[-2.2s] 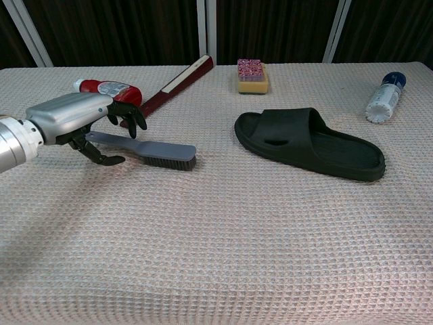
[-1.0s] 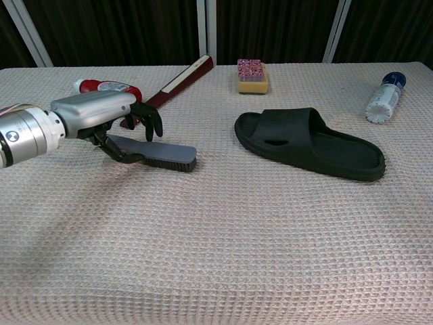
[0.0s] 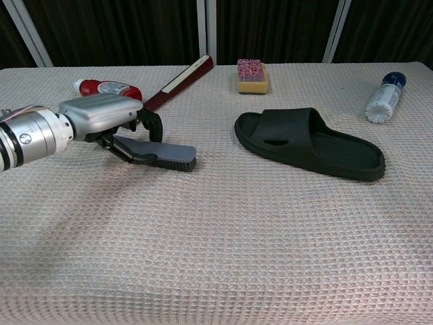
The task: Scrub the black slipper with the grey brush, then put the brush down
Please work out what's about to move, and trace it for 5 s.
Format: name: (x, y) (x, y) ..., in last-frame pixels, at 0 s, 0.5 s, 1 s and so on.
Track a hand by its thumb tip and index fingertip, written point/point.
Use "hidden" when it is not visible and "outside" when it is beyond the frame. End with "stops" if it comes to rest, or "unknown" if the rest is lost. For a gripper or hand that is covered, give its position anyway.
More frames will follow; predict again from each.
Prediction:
grey brush: (144, 151) (144, 150) (146, 134) (148, 118) (149, 108) (153, 95) (172, 93) (211, 96) (224, 106) (238, 121) (248, 128)
left robot hand: (156, 157)/(158, 142) (153, 161)/(158, 143) (152, 148)/(162, 130) (155, 130)/(163, 111) (156, 116)/(164, 98) (162, 99)/(167, 82) (182, 96)/(185, 80) (223, 100)/(224, 85) (236, 110)/(234, 95) (252, 124)/(248, 111) (260, 130)/(256, 117)

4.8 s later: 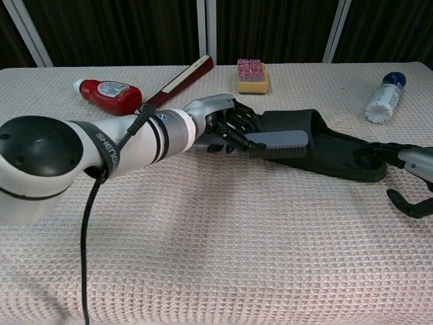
grey brush: (253, 143) (239, 106) (244, 119) (247, 150) (243, 112) (245, 136) (228, 123) (168, 107) (123, 132) (107, 150) (106, 153)
left robot hand: (265, 146)/(262, 133) (252, 106)/(247, 94) (256, 122)/(252, 109) (260, 156)/(260, 139) (257, 115)/(251, 100) (258, 142)/(256, 125) (240, 129)/(242, 112) (181, 113)/(186, 96) (137, 141)/(143, 122) (124, 159)/(130, 142) (119, 164)/(129, 144)
right robot hand: (388, 191)/(353, 153) (390, 191)/(355, 154) (390, 190)/(355, 152) (391, 189)/(357, 152) (391, 191)/(356, 155) (392, 191)/(357, 155) (392, 188)/(357, 151) (409, 159)/(382, 106) outside outside outside

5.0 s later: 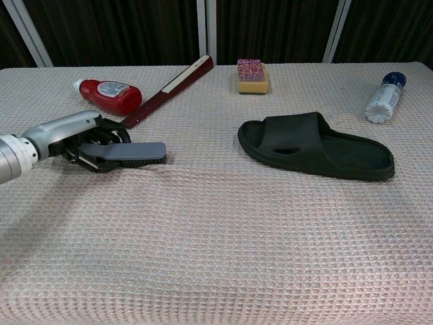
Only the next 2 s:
left robot hand: (119, 164)/(129, 144) (118, 167)/(127, 146) (115, 166)/(136, 123) (108, 161)/(129, 115) outside

